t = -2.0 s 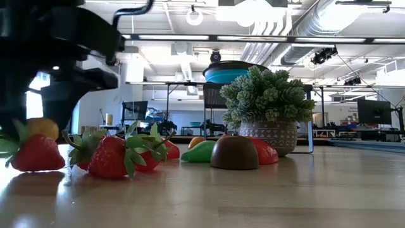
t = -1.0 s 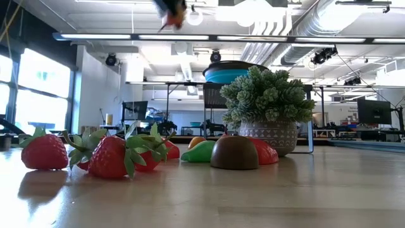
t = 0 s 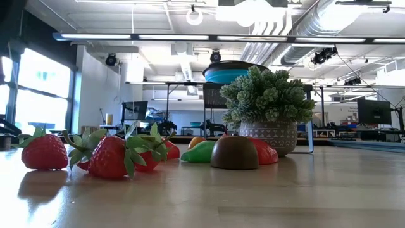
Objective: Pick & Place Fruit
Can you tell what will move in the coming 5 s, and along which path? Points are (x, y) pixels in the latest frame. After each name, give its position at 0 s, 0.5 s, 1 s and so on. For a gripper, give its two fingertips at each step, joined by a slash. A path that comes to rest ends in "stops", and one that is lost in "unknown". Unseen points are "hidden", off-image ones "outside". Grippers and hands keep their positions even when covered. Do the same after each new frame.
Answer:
robot's left gripper: outside (222, 34)/(228, 30) (231, 66)/(237, 64) (232, 70)/(238, 67) (232, 70)/(239, 67) (232, 70)/(240, 66) (235, 69)/(238, 67) (237, 68)/(239, 66) (239, 67)/(241, 65) (241, 64)/(243, 63) (242, 63)/(244, 62)

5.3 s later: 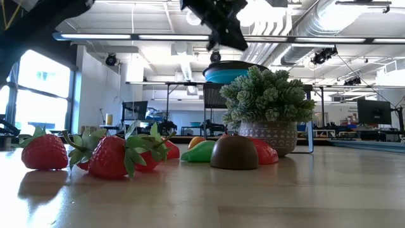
robot's left gripper: (244, 51)/(246, 49) (247, 39)/(248, 37) (255, 29)/(257, 26) (214, 12)/(215, 9) (162, 6)/(162, 3) (138, 7)/(138, 2) (141, 12)/(141, 8) (141, 15)/(141, 11) (140, 14)/(140, 10) (133, 9)/(133, 3) (133, 34)/(135, 29)

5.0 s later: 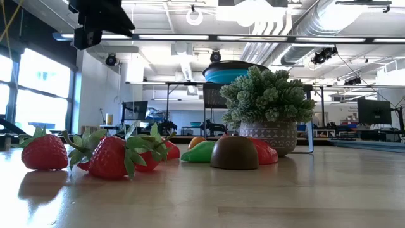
robot's left gripper: (133, 34)/(135, 29) (135, 48)/(138, 43) (135, 55)/(135, 55) (133, 82)/(133, 82) (132, 99)/(146, 92) (127, 112)/(153, 101) (135, 128)/(164, 116) (135, 144)/(166, 135) (134, 153)/(166, 145) (136, 152)/(163, 147) (146, 148)/(167, 143)

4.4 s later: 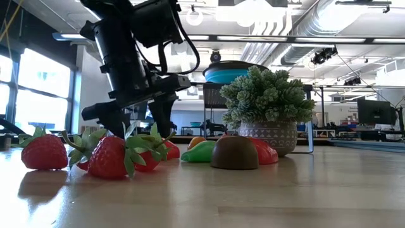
robot's left gripper: (135, 153)/(164, 146) (145, 148)/(166, 144) (143, 149)/(164, 145) (142, 150)/(163, 146) (141, 151)/(163, 147) (141, 151)/(163, 147) (143, 151)/(157, 148) (144, 152)/(157, 149) (142, 149)/(156, 146) stops

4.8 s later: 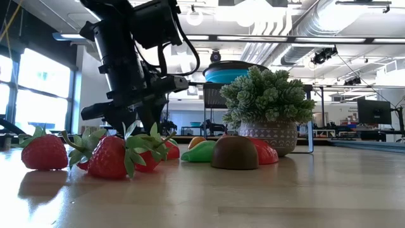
small red toy fruit: hidden hidden (160, 92) (179, 63) (199, 34) (212, 34) (217, 46) (218, 50) hidden hidden hidden
robot's left gripper: (140, 150)/(153, 147) (141, 142)/(154, 138) (158, 100)/(169, 93) (193, 32)/(201, 22) (199, 22)/(205, 14) (213, 40)/(219, 33) (220, 54)/(225, 47) (219, 54)/(224, 48) (218, 56)/(226, 46) (218, 55)/(226, 45) (221, 53)/(225, 47)

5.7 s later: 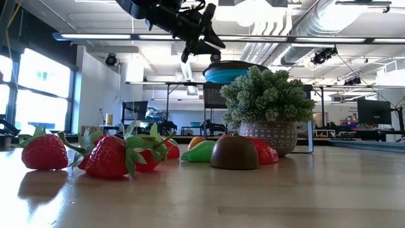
robot's left gripper: (221, 52)/(225, 47) (223, 50)/(224, 49) (218, 44)/(218, 44) (211, 26)/(211, 26) (207, 19)/(207, 19) (211, 0)/(211, 0) (171, 5)/(171, 4) (153, 17)/(153, 17) (155, 31)/(157, 28) (146, 50)/(156, 32) (143, 67)/(157, 48)

